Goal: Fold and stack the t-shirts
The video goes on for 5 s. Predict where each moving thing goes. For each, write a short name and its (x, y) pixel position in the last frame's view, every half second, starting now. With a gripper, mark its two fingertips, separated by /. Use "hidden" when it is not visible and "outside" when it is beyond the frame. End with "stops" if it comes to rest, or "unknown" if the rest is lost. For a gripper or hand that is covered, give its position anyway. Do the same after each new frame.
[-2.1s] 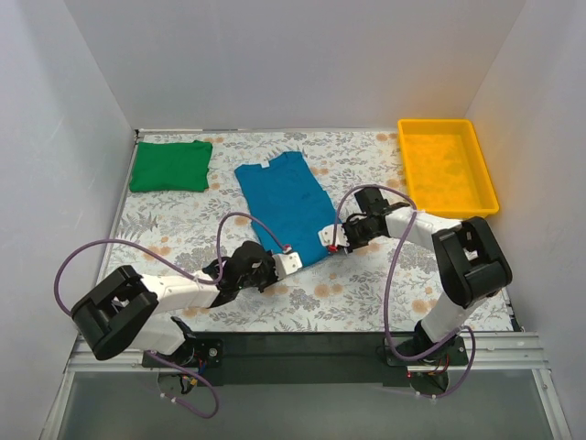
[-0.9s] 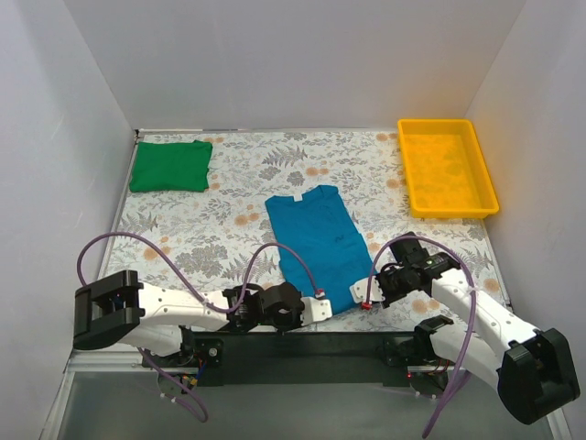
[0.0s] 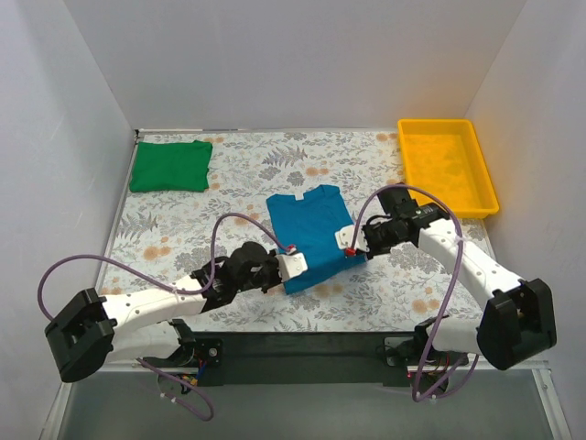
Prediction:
blue t-shirt: (315, 236) (315, 229) (314, 222) (312, 218) (310, 214) (310, 211) stops
robot's left gripper: (286, 268)/(287, 271) (279, 227)/(281, 229) (273, 206)/(275, 208) (270, 198)/(272, 200) (270, 193)/(271, 194) (270, 190)/(272, 191) (251, 149)/(274, 158) (279, 181)/(290, 184) (289, 218)/(297, 219) (284, 220)/(294, 220) (285, 192)/(294, 190)
robot's right gripper: (357, 250)/(357, 250) (340, 211)/(340, 211) (333, 193)/(333, 193) (331, 189)/(331, 189) (331, 187)/(331, 187) (331, 183)/(331, 183) (333, 174)/(345, 163) (326, 183)/(326, 182) (324, 190)/(324, 190) (329, 170)/(329, 169) (327, 178)/(329, 175)

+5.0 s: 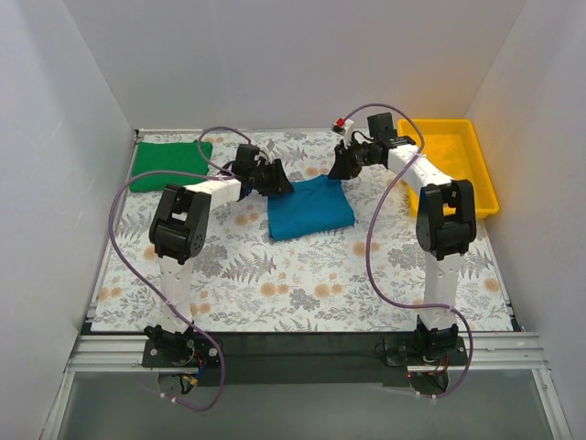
blue t-shirt: (309, 208) (309, 208) (304, 203) (304, 203) (305, 204) (308, 204) (296, 199) (283, 194) (266, 187) (264, 190) (263, 193)
robot's left gripper: (285, 192)/(294, 190) (282, 190)/(291, 187) (266, 176)/(281, 172) (252, 208)/(271, 201) (261, 217)/(279, 208) (274, 219)/(281, 213) (275, 217)/(277, 216) (255, 186)/(257, 186) (237, 176)/(239, 176) (236, 209)/(240, 208) (221, 208)/(236, 198)
robot's right gripper: (327, 178)/(329, 175) (329, 207)/(331, 205) (340, 191)/(344, 187) (341, 224)/(354, 211) (349, 214)/(361, 201) (352, 211)/(365, 199) stops

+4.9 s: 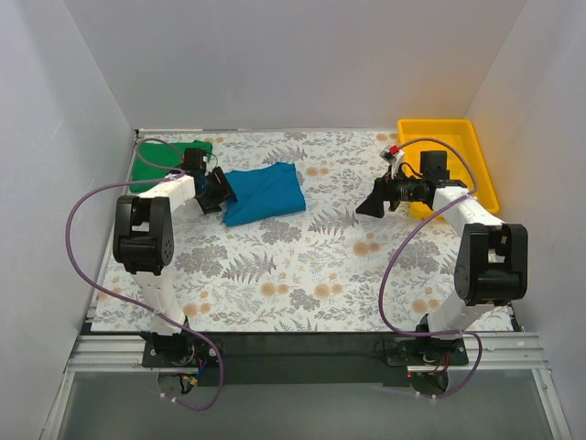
blue t-shirt: (263, 193) (266, 193) (262, 189) (240, 176) (223, 169) (208, 161) (197, 157) (189, 154) (181, 151) stops
robot's left gripper: (221, 209)/(236, 200) (236, 198)/(243, 190) (239, 192)/(241, 190) (222, 168)/(225, 167) (202, 155)/(204, 154) (187, 149)/(189, 149) (177, 144)/(180, 143) (166, 138)/(169, 138) (155, 136)/(158, 135) (156, 144)/(158, 143) (160, 151)/(163, 150)
robot's right gripper: (356, 209)/(367, 198) (356, 210)/(367, 199) (356, 210)/(367, 199) (356, 212)/(366, 200) (355, 214)/(365, 203) (355, 216)/(365, 206) (355, 216)/(365, 206) (355, 217)/(365, 208) stops

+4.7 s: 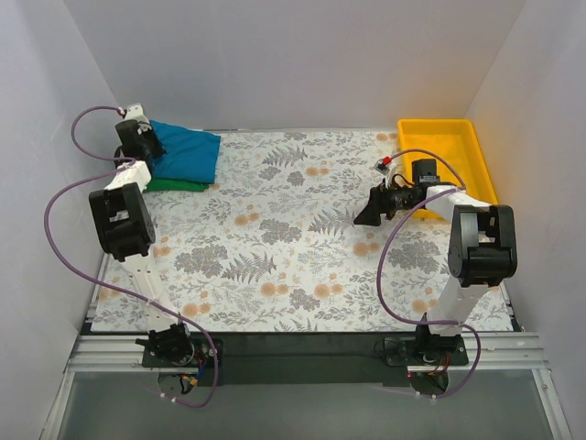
robot's left gripper: (156, 144)/(159, 143) (147, 153)/(164, 147) (142, 127)/(143, 126) (166, 157)/(168, 156) (157, 161)/(158, 159) (147, 156)/(148, 153) (139, 154)/(142, 150) (145, 140)/(147, 139) (155, 154)/(159, 152) (188, 146)/(193, 144) (194, 174)/(198, 172)

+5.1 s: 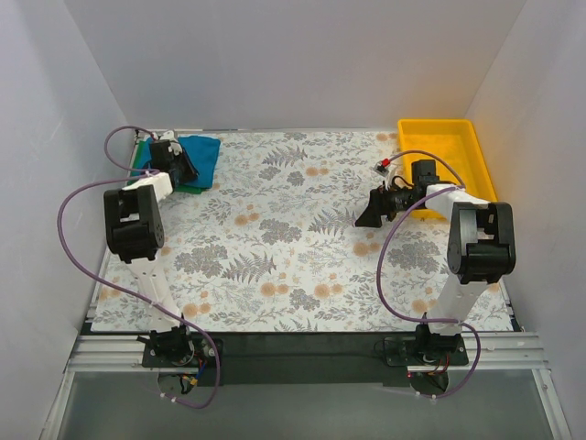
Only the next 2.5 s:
robot's left gripper: (194, 175)/(198, 173) (163, 141)/(188, 131) (178, 195)/(204, 186) (186, 202)/(211, 196) (187, 203)/(213, 198) (188, 205)/(214, 200)
robot's right gripper: (355, 223)/(365, 214) (359, 223)/(369, 210) (383, 218)/(403, 198) (407, 212)/(438, 202) (419, 206)/(454, 204) (422, 205)/(456, 204)

